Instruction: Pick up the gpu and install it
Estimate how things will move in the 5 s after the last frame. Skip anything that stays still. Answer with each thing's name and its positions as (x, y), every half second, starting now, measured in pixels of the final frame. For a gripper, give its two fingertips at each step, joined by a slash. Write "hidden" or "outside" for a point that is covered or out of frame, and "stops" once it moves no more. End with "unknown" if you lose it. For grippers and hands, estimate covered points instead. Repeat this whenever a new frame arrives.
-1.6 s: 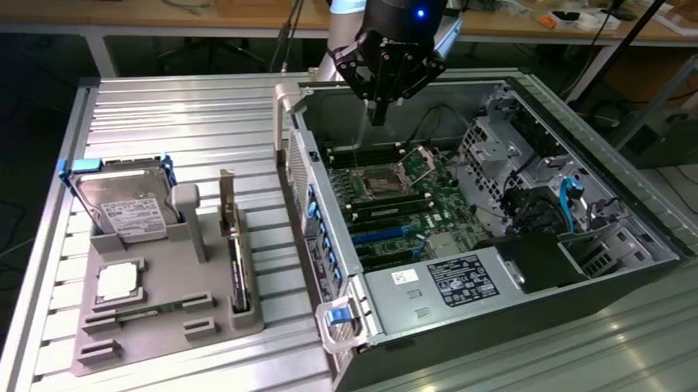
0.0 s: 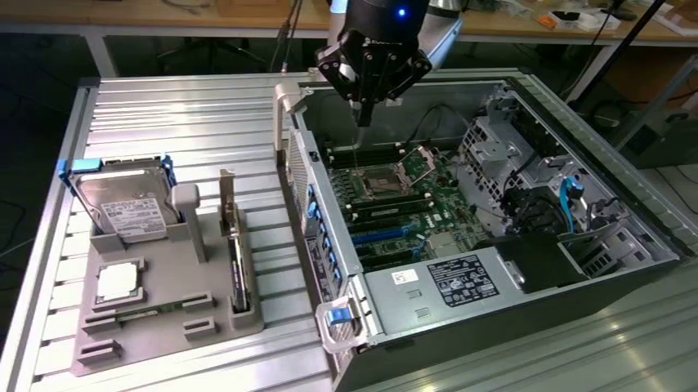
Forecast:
gripper: (360, 120)/(360, 120) (355, 121)/(354, 121) (349, 121)/(349, 121) (343, 122)/(342, 122) (336, 122)/(335, 122) (328, 122)/(328, 123) (324, 123)/(323, 123) (316, 123)/(316, 123) (306, 125)/(305, 125) (297, 130)/(297, 130) (289, 134)/(289, 134)

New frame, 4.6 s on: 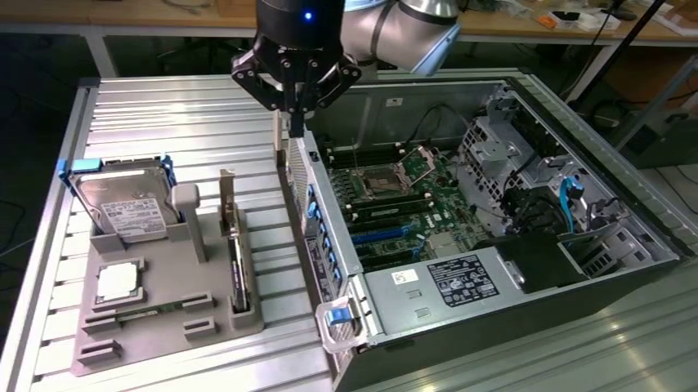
gripper: (296, 130)/(295, 130) (287, 135)/(287, 135) (274, 142)/(274, 142) (260, 148)/(259, 148) (242, 156)/(241, 156) (227, 161)/(227, 161) (226, 162)/(226, 162) (226, 162)/(226, 162) (226, 162)/(225, 162) (236, 161)/(216, 163) (246, 159)/(205, 162)

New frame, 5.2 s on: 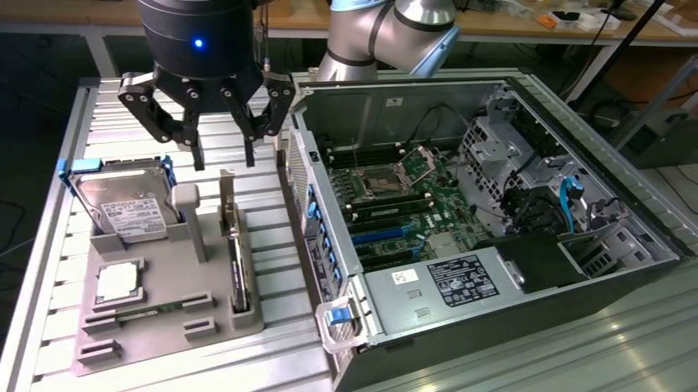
gripper: (248, 159)/(203, 162) (248, 159)/(203, 162) (248, 159)/(203, 163) (248, 161)/(204, 165) (248, 163)/(204, 166) (248, 165)/(204, 168) (248, 166)/(205, 170) (248, 168)/(205, 172) stops

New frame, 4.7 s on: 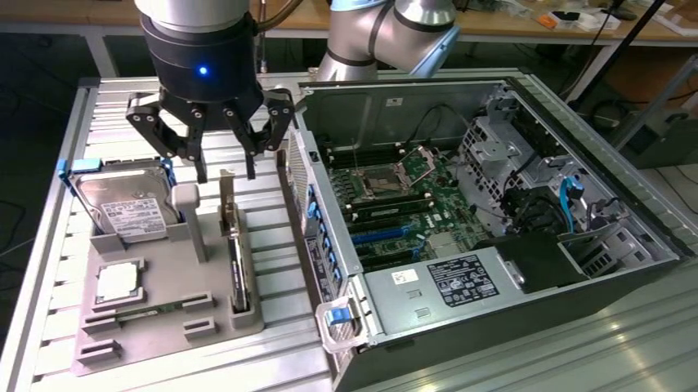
gripper: (249, 171)/(206, 175) (249, 173)/(206, 177) (249, 175)/(207, 178) (249, 176)/(207, 180) (249, 178)/(207, 182) (249, 179)/(207, 183) (249, 180)/(208, 183) (249, 181)/(208, 185) stops

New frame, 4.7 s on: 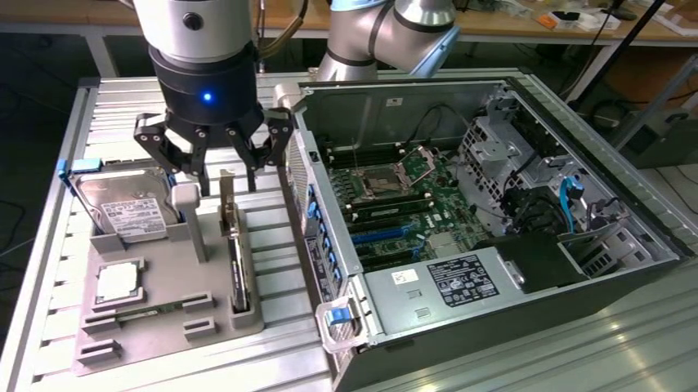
gripper: (250, 184)/(209, 188) (250, 186)/(209, 190) (250, 187)/(209, 191) (250, 190)/(210, 194) (250, 194)/(210, 198) (251, 198)/(211, 202) (251, 201)/(211, 206) (252, 204)/(211, 209) (252, 207)/(212, 211) (252, 210)/(212, 214) (253, 213)/(212, 217)

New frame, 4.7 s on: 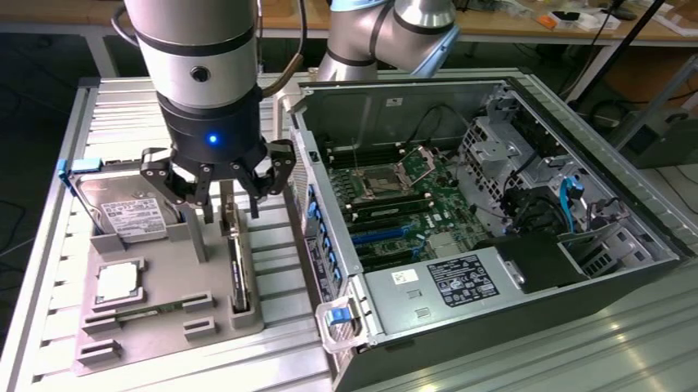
gripper: (253, 211)/(212, 215) (253, 213)/(213, 218) (253, 216)/(213, 221) (253, 219)/(213, 223) (254, 221)/(213, 226) (254, 227)/(214, 231) (254, 230)/(214, 235) (254, 234)/(215, 239) stops

